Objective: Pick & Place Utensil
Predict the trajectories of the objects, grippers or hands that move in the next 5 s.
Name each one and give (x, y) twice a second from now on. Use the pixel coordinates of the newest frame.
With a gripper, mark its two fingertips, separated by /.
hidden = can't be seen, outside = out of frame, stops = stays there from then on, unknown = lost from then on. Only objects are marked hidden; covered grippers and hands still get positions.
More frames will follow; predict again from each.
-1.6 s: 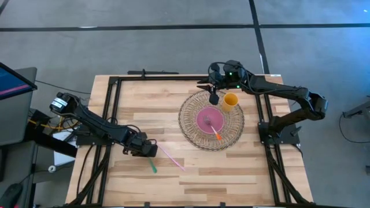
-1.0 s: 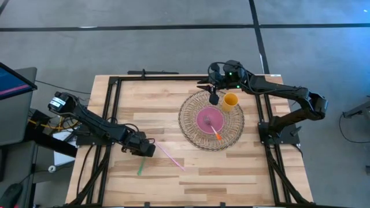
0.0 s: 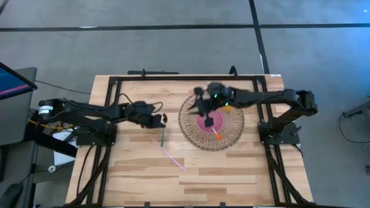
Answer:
spoon with green handle: (164, 130) (165, 125) (167, 121) (169, 119) (171, 117) (172, 117) (175, 112) hidden hidden hidden hidden
robot's left gripper: (165, 127)/(165, 127) (166, 117)/(166, 117) (168, 117)/(168, 117) (170, 115)/(170, 115) (171, 114)/(172, 114) (173, 115)/(174, 114) (173, 115)/(174, 114) (173, 110)/(173, 110) (171, 105)/(171, 105) (169, 103)/(169, 103) (169, 103)/(169, 103)
robot's right gripper: (188, 114)/(187, 111) (175, 128)/(174, 126) (170, 132)/(168, 127) (171, 134)/(167, 130) (170, 133)/(168, 131) (170, 132)/(169, 132) (169, 124)/(169, 124) (170, 117)/(170, 117) (174, 114)/(174, 114) (182, 109)/(182, 109) (190, 116)/(190, 115)

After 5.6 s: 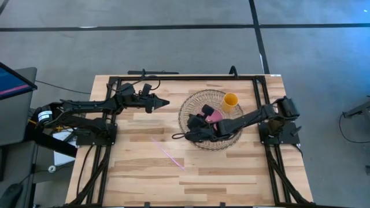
pink straw: (168, 154) (168, 154) (168, 154) (168, 154) (168, 154) (168, 154) (168, 154) (168, 154) (168, 154) (169, 152) (176, 147)
robot's left gripper: (169, 102)/(169, 103) (169, 102)/(169, 103) (169, 102)/(169, 103) (169, 105)/(169, 105) (163, 123)/(162, 123) (159, 139)/(158, 140) (155, 140)/(154, 142) (153, 139)/(153, 140) (154, 138)/(152, 141) (155, 139)/(154, 142) (157, 141)/(157, 141)
robot's right gripper: (190, 114)/(190, 114) (193, 114)/(194, 113) (192, 117)/(193, 115) (182, 130)/(183, 127) (181, 132)/(181, 129) (181, 131)/(181, 128) (181, 128)/(181, 125) (181, 127)/(181, 124) stops

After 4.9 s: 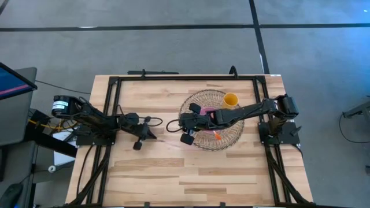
pink straw: (176, 145) (175, 157) (180, 136) (186, 115) (189, 105) (190, 103) (190, 103) (190, 103) (190, 103) (190, 103) (192, 100)
robot's left gripper: (157, 139)/(157, 139) (155, 148)/(155, 148) (156, 135)/(156, 135) (165, 113)/(165, 113) (168, 107)/(168, 107) stops
robot's right gripper: (179, 125)/(180, 122) (183, 125)/(183, 122) (203, 118)/(203, 114) (198, 110)/(198, 106) (212, 102)/(213, 99) (218, 93)/(220, 89) (210, 100)/(211, 97) (203, 101)/(204, 98) (200, 102)/(200, 98) stops

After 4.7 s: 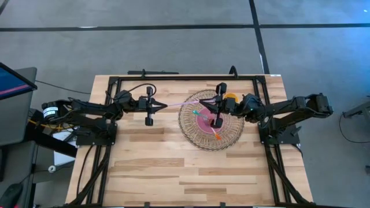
pink straw: (190, 103) (194, 99) (199, 94) (212, 92) (225, 93) (230, 94) (232, 95) (234, 95) stops
robot's right gripper: (199, 101)/(200, 101) (199, 101)/(199, 101) (199, 93)/(199, 93) (217, 90)/(217, 89) (227, 90)/(227, 90) (237, 91)/(238, 91) (239, 92)/(239, 92) (237, 92)/(237, 92) (241, 94)/(241, 94) (247, 91)/(247, 91) (245, 93)/(245, 93)

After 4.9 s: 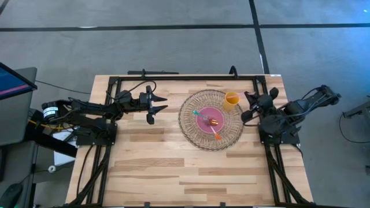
pink straw: (235, 96) (235, 98) (236, 101) (236, 103) stops
robot's left gripper: (168, 100)/(168, 106) (168, 100)/(168, 106) (167, 99)/(168, 105) (167, 99)/(168, 105) (167, 99)/(168, 105) (167, 99)/(168, 105) (167, 99)/(168, 105) (160, 89)/(162, 95) (148, 84)/(151, 89) (142, 78)/(146, 82) (142, 78)/(144, 82)
robot's right gripper: (246, 92)/(246, 92) (242, 97)/(242, 97) (239, 97)/(243, 94) (237, 89)/(242, 86) (236, 85)/(240, 83) (236, 85)/(241, 82) (232, 87)/(237, 85) (232, 82)/(237, 78) (237, 95)/(240, 90) (246, 97)/(249, 93) (244, 109)/(245, 104)

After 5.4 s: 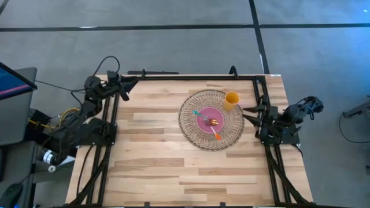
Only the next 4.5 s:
robot's left gripper: (137, 78)/(139, 81) (147, 86)/(148, 90) (146, 92)/(149, 96) (144, 101)/(146, 104) (144, 108)/(146, 113) (143, 116)/(144, 121) (145, 117)/(146, 123) (146, 121)/(146, 127) stops
robot's right gripper: (243, 115)/(243, 110) (243, 110)/(244, 105) (241, 112)/(242, 107) (240, 110)/(242, 105) (240, 111)/(241, 106) (240, 111)/(241, 106) (235, 120)/(236, 115) (233, 125)/(234, 120) stops

